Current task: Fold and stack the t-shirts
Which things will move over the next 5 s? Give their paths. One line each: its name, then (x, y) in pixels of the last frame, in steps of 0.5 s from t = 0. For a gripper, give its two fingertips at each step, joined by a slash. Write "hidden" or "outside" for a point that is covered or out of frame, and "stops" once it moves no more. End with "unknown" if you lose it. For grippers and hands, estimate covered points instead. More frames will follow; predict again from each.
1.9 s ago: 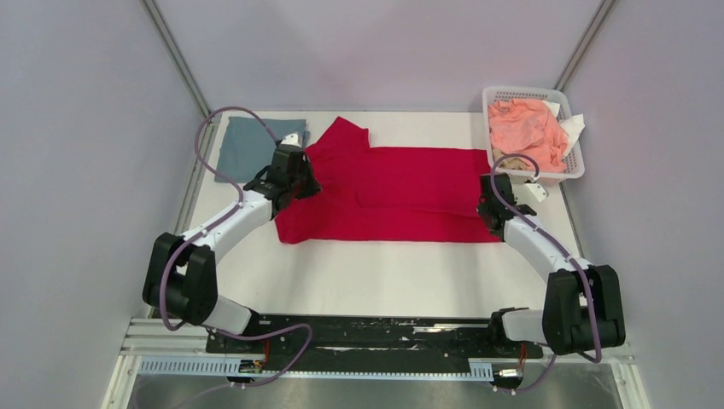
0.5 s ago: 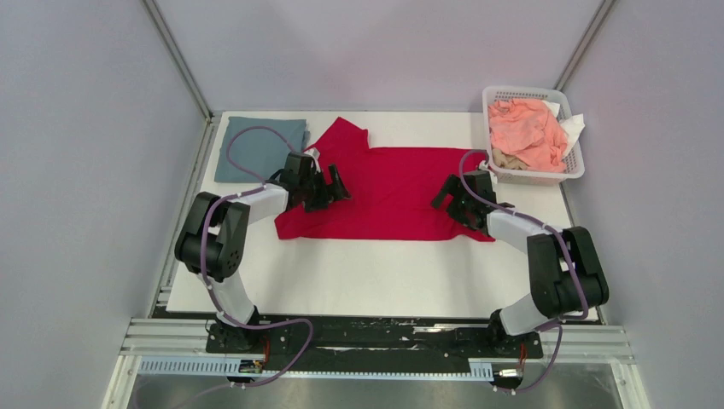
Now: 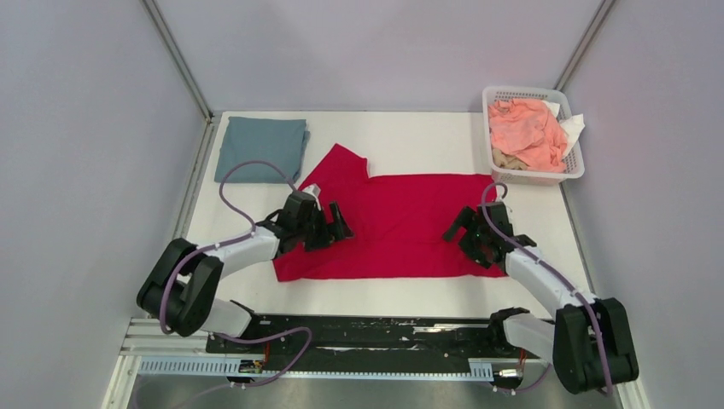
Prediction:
red t-shirt: (385, 225) (388, 246) (387, 253) stops
robot's left gripper: (328, 244)/(352, 235) (320, 263)/(345, 254) (309, 252)/(337, 244) (318, 153)/(344, 146) (332, 159)/(356, 155) (340, 167)/(352, 165) (343, 171)/(344, 171) (336, 184)/(336, 184) stops
robot's right gripper: (443, 237)/(468, 256) (445, 263)/(471, 285) (455, 242)/(481, 263) (460, 211)/(489, 229) (455, 210)/(484, 226) (455, 210)/(484, 226) (455, 209)/(485, 225) (462, 206)/(492, 222) (469, 196)/(497, 208) (474, 193)/(500, 205) (493, 210)/(509, 218)

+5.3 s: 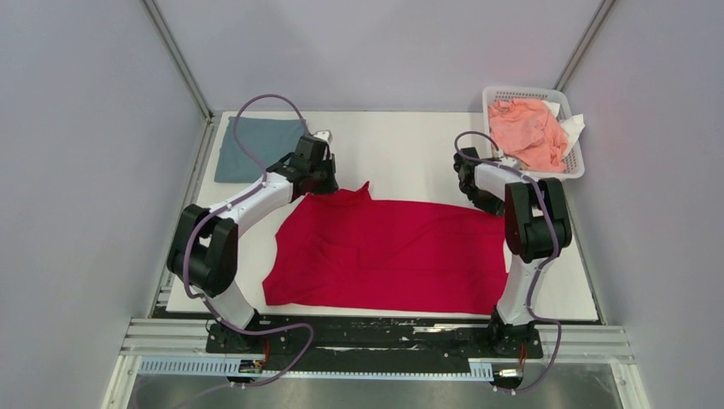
red t-shirt: (387, 254) (387, 258) (388, 262) (388, 267) (388, 267) (388, 268) (388, 270) (401, 244) (403, 223) (386, 220) (374, 221)
robot's left gripper: (338, 188)/(338, 188) (337, 188)/(337, 188) (333, 205)/(333, 205) (321, 222)/(321, 222) (314, 238)/(314, 238) (298, 281)/(314, 276) (315, 260)/(340, 253) (342, 224)/(363, 211) (364, 162)/(382, 151) (368, 147)/(383, 135) (367, 139)/(381, 126)
robot's right gripper: (497, 212)/(504, 215) (498, 211)/(499, 212) (498, 213)/(498, 213) (500, 219)/(501, 219) (502, 229)/(502, 230) (495, 248)/(515, 260) (450, 231)/(480, 246) (427, 231)/(454, 242) (421, 227)/(448, 238) (378, 254)/(404, 257) (358, 253)/(385, 258)

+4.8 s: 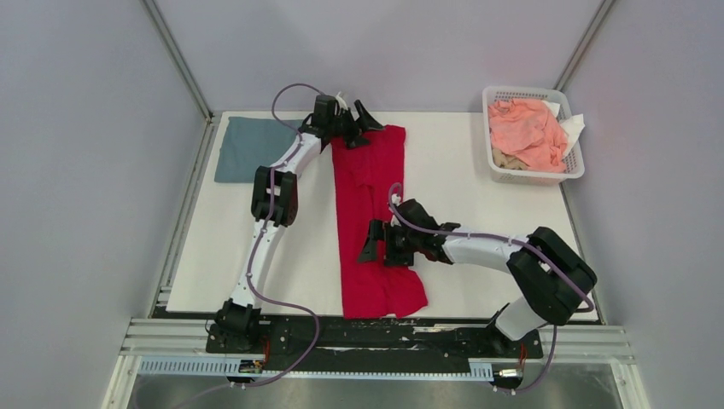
red t-shirt: (374, 221) (374, 221) (374, 221) (374, 221) (374, 221) (374, 222) (374, 223) (374, 218) (373, 198) (372, 189) (372, 187)
robot's left gripper: (368, 141)/(382, 128) (364, 141)/(379, 128) (353, 204)/(377, 202) (329, 292)/(354, 291) (337, 318)/(350, 317) (343, 318)/(348, 317) (350, 317)/(350, 317) (353, 296)/(353, 296) (351, 230)/(351, 230) (346, 200)/(346, 200) (342, 199)/(342, 199)
robot's right gripper: (358, 260)/(383, 264) (383, 233)/(411, 239) (405, 277)/(434, 276) (414, 300)/(435, 300) (418, 305)/(423, 305) (418, 307)/(419, 308) (416, 315)/(417, 315) (410, 287)/(410, 288) (403, 223)/(404, 224) (401, 194)/(401, 195) (403, 187)/(404, 188)

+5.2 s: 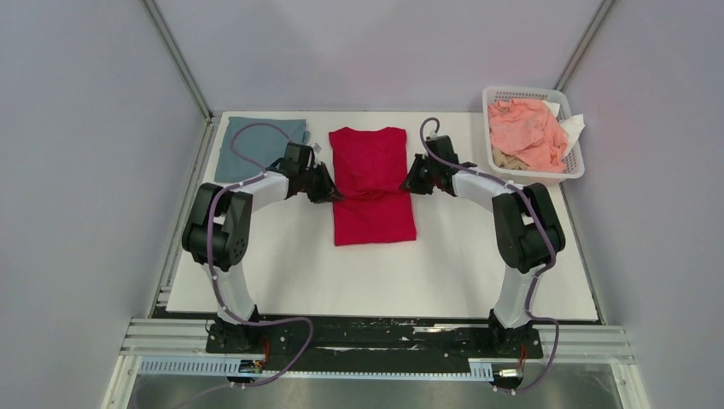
red t-shirt: (372, 186) (372, 186) (372, 186) (372, 186) (371, 186) (372, 191) (374, 222) (372, 211) (376, 207) (375, 204) (372, 201)
robot's left gripper: (340, 198)/(342, 197) (328, 199)/(349, 188) (325, 244)/(346, 234) (337, 244)/(344, 241) (344, 240)/(344, 240) (343, 247)/(343, 247) (337, 269)/(337, 269) (330, 208)/(330, 208) (341, 178)/(341, 178) (341, 169)/(341, 169) (326, 174)/(347, 163)
robot's right gripper: (402, 187)/(403, 187) (395, 179)/(420, 189) (401, 220)/(427, 227) (401, 229)/(422, 237) (403, 233)/(415, 238) (408, 245)/(409, 245) (409, 273)/(410, 273) (414, 215)/(414, 215) (422, 191)/(423, 192) (417, 180)/(418, 180) (407, 160)/(427, 167)

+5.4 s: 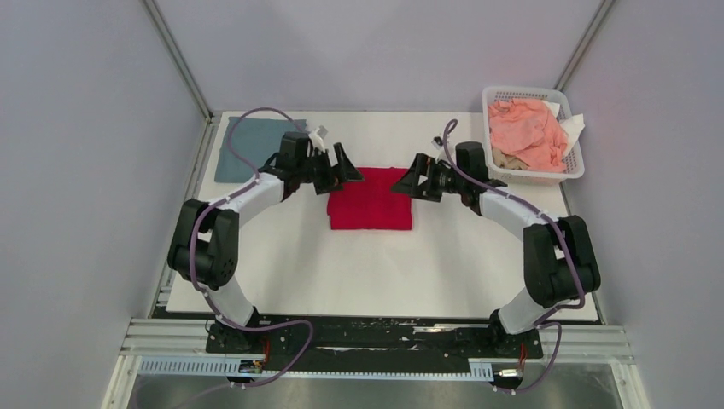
red t-shirt: (370, 199) (370, 200) (368, 200) (361, 195) (336, 176) (311, 156) (296, 137) (287, 125) (279, 127) (272, 137) (264, 146)
robot's left gripper: (343, 187)/(363, 179) (344, 221)/(364, 211) (322, 188)/(346, 178) (325, 195)/(344, 188) (345, 189)/(345, 189) (301, 144)/(301, 144) (279, 112)/(279, 112) (273, 101)/(273, 101) (263, 106)/(263, 106) (249, 128)/(249, 128) (212, 116)/(241, 109)
robot's right gripper: (391, 187)/(409, 193) (391, 214)/(410, 224) (415, 198)/(440, 205) (427, 205)/(455, 214) (430, 206)/(459, 215) (438, 205)/(469, 214) (443, 209)/(475, 217) (445, 210)/(476, 217) (444, 212)/(475, 220) (444, 212)/(475, 220) (447, 206)/(478, 216)

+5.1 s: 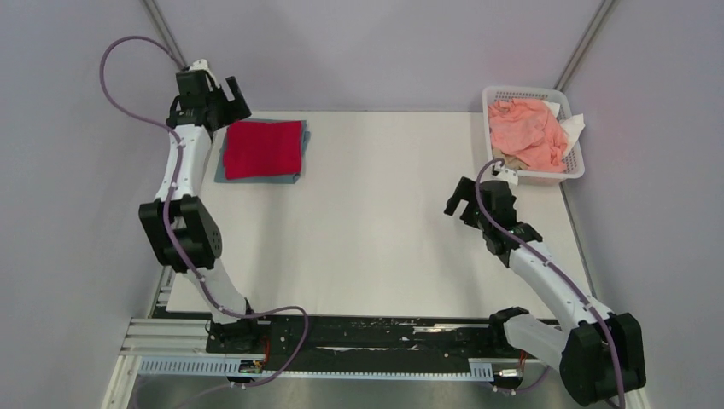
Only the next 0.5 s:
robot's left gripper: (219, 121)/(247, 110) (286, 211)/(310, 205)
robot's right gripper: (450, 202)/(480, 213) (463, 213)/(492, 227)

